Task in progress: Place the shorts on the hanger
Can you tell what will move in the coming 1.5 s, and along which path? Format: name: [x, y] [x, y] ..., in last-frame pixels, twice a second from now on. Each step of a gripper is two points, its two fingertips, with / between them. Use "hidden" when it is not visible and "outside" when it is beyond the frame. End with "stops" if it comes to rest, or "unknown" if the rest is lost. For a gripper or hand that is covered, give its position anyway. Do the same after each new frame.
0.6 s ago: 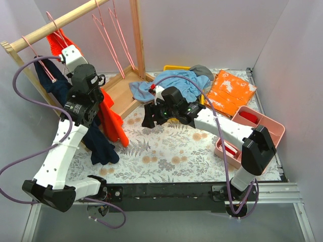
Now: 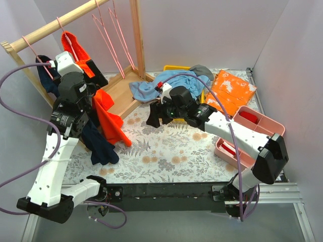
robot's left gripper: [77, 82]/[98, 71] [94, 72]/[116, 67] [153, 113]/[172, 116] [151, 130]/[169, 132]
robot's right gripper: [147, 122]/[156, 116] [160, 113]/[173, 107] [186, 121]/[202, 120] [191, 127]/[207, 128]

